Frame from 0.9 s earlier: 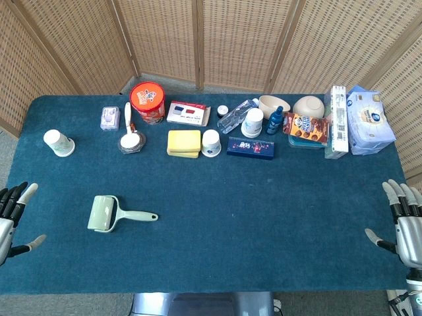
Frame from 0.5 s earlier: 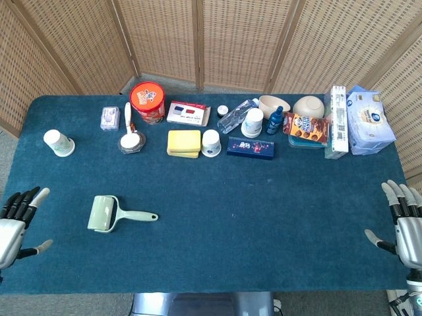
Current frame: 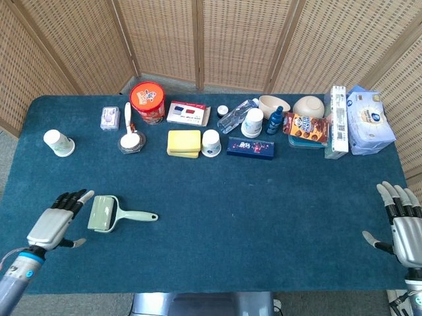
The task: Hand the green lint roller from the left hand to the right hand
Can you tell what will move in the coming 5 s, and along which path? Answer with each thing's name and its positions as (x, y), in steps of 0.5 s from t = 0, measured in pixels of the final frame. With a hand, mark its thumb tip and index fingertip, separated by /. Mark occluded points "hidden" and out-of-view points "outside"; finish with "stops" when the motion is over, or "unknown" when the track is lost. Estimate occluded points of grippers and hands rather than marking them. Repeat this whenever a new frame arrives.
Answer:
green lint roller: (116, 214) (116, 214) (118, 213) (127, 210) (157, 207) (189, 207) (218, 210) (229, 213) stops
left robot hand: (85, 240)/(93, 192) (98, 235)/(105, 188) (104, 232)/(110, 190) (113, 229)/(119, 187) (142, 226)/(152, 182) (172, 225)/(186, 180) (200, 226)/(215, 182) (212, 229)/(226, 184) (215, 231)/(229, 187) (216, 233)/(227, 188) (217, 234)/(224, 189)
right robot hand: (363, 232)/(378, 185) (363, 231)/(377, 184) (362, 231)/(377, 184) (357, 232)/(370, 185) (333, 235)/(338, 187) (310, 237)/(308, 189) (292, 243)/(286, 194) (284, 246)/(276, 197) (277, 246)/(266, 197) (270, 243)/(263, 194) (265, 239)/(262, 189)

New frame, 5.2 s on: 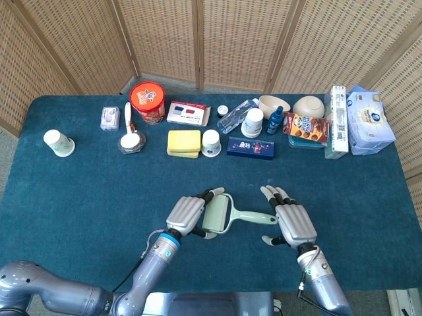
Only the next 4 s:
green lint roller: (232, 214) (235, 215) (236, 218) (235, 220) (235, 222) (234, 223) (233, 224) (233, 226) (242, 220)
left robot hand: (217, 234)/(224, 189) (220, 235)/(226, 189) (221, 236)/(229, 190) (220, 236)/(229, 191) (218, 237)/(229, 192) (216, 238)/(229, 193) (212, 239)/(225, 192) (195, 240)/(212, 193) (166, 220)/(181, 170)
right robot hand: (262, 237)/(261, 188) (254, 233)/(251, 191) (256, 228)/(248, 204) (255, 230)/(249, 218) (253, 235)/(248, 222) (253, 238)/(246, 224) (253, 239)/(247, 225) (253, 241)/(247, 226) (261, 236)/(255, 221)

